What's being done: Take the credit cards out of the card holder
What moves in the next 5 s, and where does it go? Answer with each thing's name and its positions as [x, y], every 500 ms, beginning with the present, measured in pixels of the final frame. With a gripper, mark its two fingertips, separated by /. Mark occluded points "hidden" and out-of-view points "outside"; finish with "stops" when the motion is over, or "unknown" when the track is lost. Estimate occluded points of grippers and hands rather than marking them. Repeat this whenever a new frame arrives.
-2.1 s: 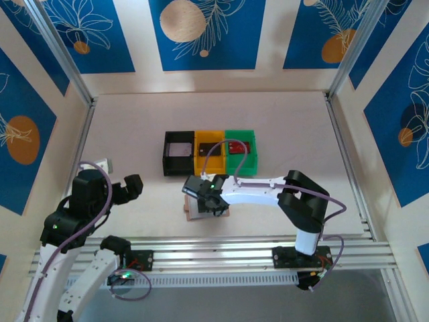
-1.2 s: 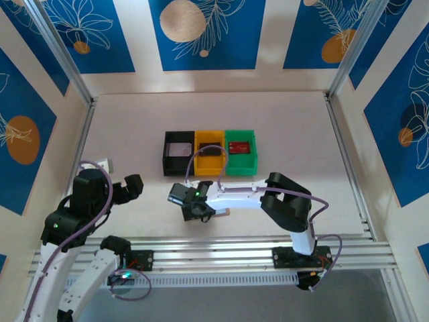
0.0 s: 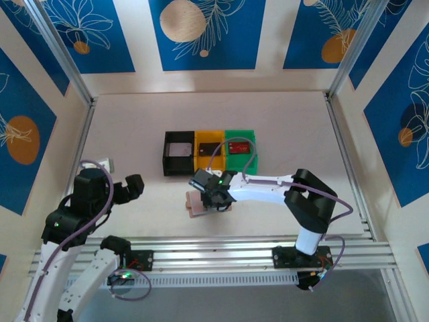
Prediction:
tan card holder with clear sleeves: [209, 201] [209, 201] [209, 201] [209, 201] [209, 201] [209, 201] [212, 199] [214, 197] stops
robot's right gripper: [210, 197]/[217, 197] [218, 196]/[225, 196] [224, 194]/[233, 194] [208, 189]/[218, 189] [195, 207]/[209, 204] [193, 207]/[205, 204] [196, 205]/[205, 202] [200, 202]/[205, 201] [204, 198]/[208, 197] [204, 196]/[212, 195] [200, 202]/[211, 199]

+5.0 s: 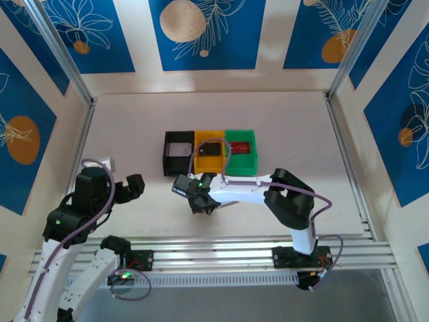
tan card holder with clear sleeves: [217, 196] [217, 196] [217, 195] [217, 195] [220, 194] [223, 192] stops
robot's left gripper: [111, 186]/[137, 178] [111, 186]/[137, 178] [111, 186]/[137, 178] [111, 186]/[137, 178] [111, 186]/[137, 178] [114, 186]/[139, 179] [138, 198]/[158, 188] [152, 203]/[174, 196] [155, 203]/[178, 196] stops
robot's right gripper: [200, 202]/[211, 199] [204, 202]/[212, 199] [207, 200]/[211, 199] [209, 199]/[210, 199] [208, 197]/[209, 196] [209, 194]/[216, 193] [207, 194]/[221, 191] [208, 196]/[221, 193] [208, 197]/[222, 193] [210, 197]/[221, 194] [213, 195]/[221, 193]

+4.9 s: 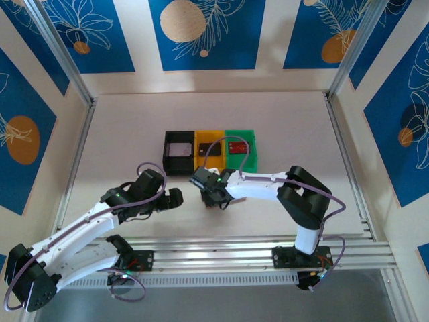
tan card holder with clear sleeves: [225, 192] [229, 193] [233, 195] [239, 197] [244, 199] [249, 201] stops
robot's right gripper: [212, 195]/[220, 194] [219, 193]/[224, 192] [226, 193]/[231, 193] [234, 194]/[238, 195] [241, 195]/[245, 197] [246, 195]/[251, 199] [251, 197]/[257, 201] [257, 202]/[264, 207] [263, 205]/[267, 208] [271, 202]/[274, 206] [258, 193]/[260, 194]

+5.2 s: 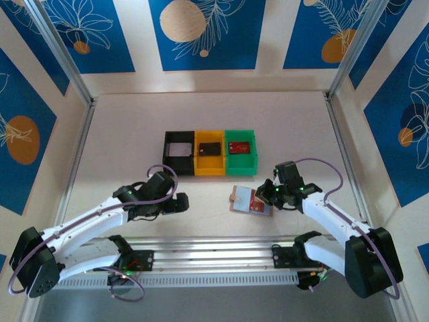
tan card holder with clear sleeves: [251, 201] [251, 201] [245, 201] [241, 201] stops
red credit card: [257, 201] [257, 201] [245, 200] [240, 200] [242, 201] stops
robot's left gripper: [161, 206]/[184, 202] [163, 208]/[186, 204] [161, 210]/[184, 206] [159, 210]/[182, 205] [182, 203]/[206, 201] [208, 198]/[230, 197] [222, 198]/[241, 196] [230, 198]/[247, 196] [236, 198]/[252, 196] [236, 201]/[252, 198] [240, 200]/[251, 198]
robot's right gripper: [260, 194]/[260, 194] [266, 198]/[266, 198] [255, 196]/[255, 196] [243, 194]/[243, 194] [250, 193]/[252, 194] [261, 196]/[266, 200] [261, 200]/[266, 204] stops

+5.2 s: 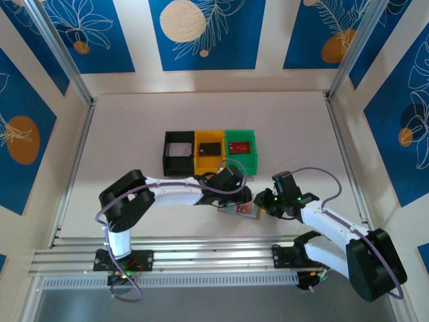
red credit card: [245, 203] [245, 203] [245, 203] [245, 202] [245, 202] [245, 202] [245, 202] [244, 202] [241, 200] [235, 195] [226, 190]
robot's left gripper: [240, 201]/[251, 198] [238, 202]/[249, 199] [238, 202]/[246, 201] [238, 202]/[246, 200] [238, 201]/[244, 199] [239, 200]/[243, 199] [240, 199]/[241, 199] [240, 199]/[240, 199] [238, 196]/[238, 196] [232, 191]/[232, 191] [220, 182]/[220, 182]
robot's right gripper: [259, 200]/[263, 204] [259, 200]/[263, 204] [258, 200]/[263, 204] [258, 200]/[263, 204] [258, 200]/[263, 204] [258, 200]/[263, 204] [258, 200]/[263, 204] [258, 200]/[263, 204] [257, 199]/[261, 203] [255, 199]/[259, 202] [253, 185]/[260, 190]

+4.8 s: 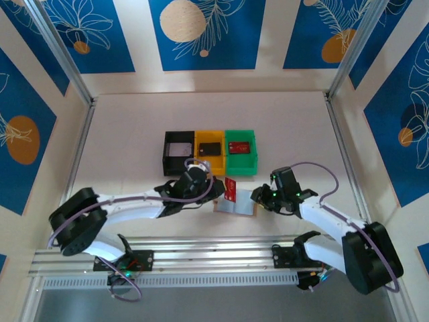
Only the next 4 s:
red credit card: [230, 190] [219, 194] [209, 213] [210, 217] [210, 219] [226, 197] [242, 176] [247, 158] [241, 151]
robot's left gripper: [226, 185]/[226, 185] [215, 187]/[215, 187] [207, 205]/[207, 205] [208, 209]/[208, 209] [208, 210]/[208, 210] [193, 188]/[205, 195] [139, 170]/[164, 174] [121, 171]/[149, 170] [117, 171]/[145, 170]
robot's right gripper: [255, 196]/[260, 199] [244, 185]/[250, 189] [228, 197]/[232, 195] [219, 210]/[222, 207] [218, 211]/[219, 210] [224, 203]/[224, 203] [250, 170]/[250, 170] [254, 155]/[254, 156] [249, 148]/[249, 148]

